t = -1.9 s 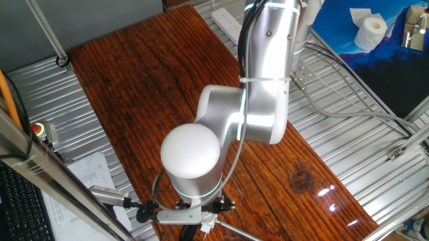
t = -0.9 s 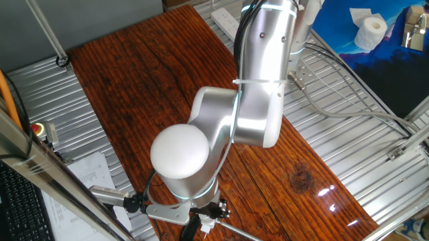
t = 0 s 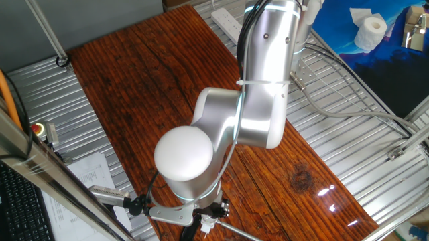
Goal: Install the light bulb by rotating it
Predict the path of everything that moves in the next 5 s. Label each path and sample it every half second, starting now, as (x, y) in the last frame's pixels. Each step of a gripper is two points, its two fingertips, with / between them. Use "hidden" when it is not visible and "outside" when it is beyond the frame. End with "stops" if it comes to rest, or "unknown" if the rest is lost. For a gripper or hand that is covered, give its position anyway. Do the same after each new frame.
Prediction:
gripper: (218, 214)/(203, 211) (217, 214)/(203, 210) (217, 214)/(203, 210) (217, 215)/(203, 209) (215, 214)/(203, 207) (215, 214)/(203, 206) (214, 215)/(203, 206) (213, 216)/(204, 205) (212, 217)/(205, 205) stops

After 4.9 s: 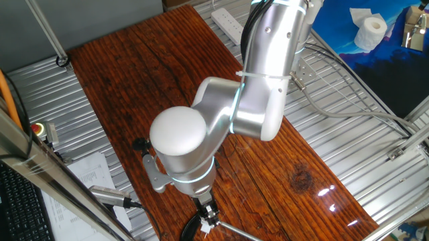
gripper: (213, 219)/(204, 202) (214, 220)/(202, 204) (215, 220)/(199, 208) (219, 215)/(199, 209) (218, 212)/(198, 213) (218, 211)/(198, 213) (215, 214)/(201, 214) (214, 214)/(201, 215) (214, 212)/(202, 217) (214, 211)/(203, 219) (217, 206)/(202, 220)

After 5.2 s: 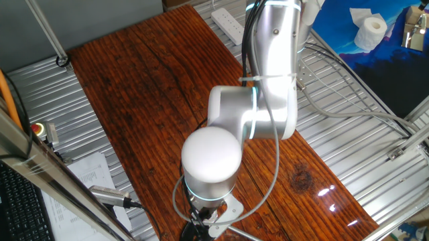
gripper: (217, 203)/(203, 217) (215, 206)/(204, 216) (215, 206)/(204, 216) (216, 207)/(204, 216) (216, 208)/(203, 216) (216, 209)/(203, 216) (216, 210)/(202, 215) (217, 211)/(202, 214) stops

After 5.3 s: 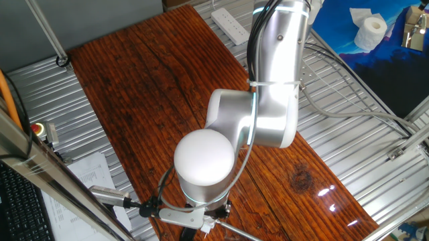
gripper: (216, 214)/(202, 211) (216, 215)/(202, 210) (215, 216)/(203, 209) (214, 217)/(203, 208) (213, 217)/(204, 206) (212, 218)/(204, 206) (212, 218)/(205, 205) (211, 218)/(205, 205) (211, 220)/(205, 201) (212, 222)/(204, 203) (215, 219)/(202, 204)

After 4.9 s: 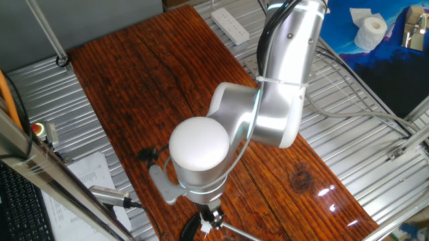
gripper: (214, 220)/(202, 204) (214, 216)/(202, 210) (219, 213)/(197, 213) (220, 207)/(195, 218) (217, 205)/(195, 222) (215, 206)/(197, 221) (215, 206)/(197, 221) (215, 206)/(197, 221) (215, 206)/(197, 221) (215, 207)/(199, 219) (214, 208)/(202, 217)

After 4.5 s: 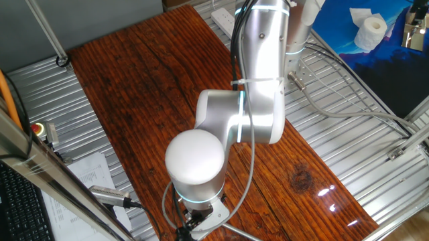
gripper: (215, 207)/(199, 219) (214, 208)/(202, 217) (214, 209)/(201, 216) (215, 209)/(201, 215) (215, 211)/(201, 213) (215, 213)/(200, 211) (214, 215)/(201, 210) (214, 216)/(202, 208) (213, 217)/(202, 207) stops

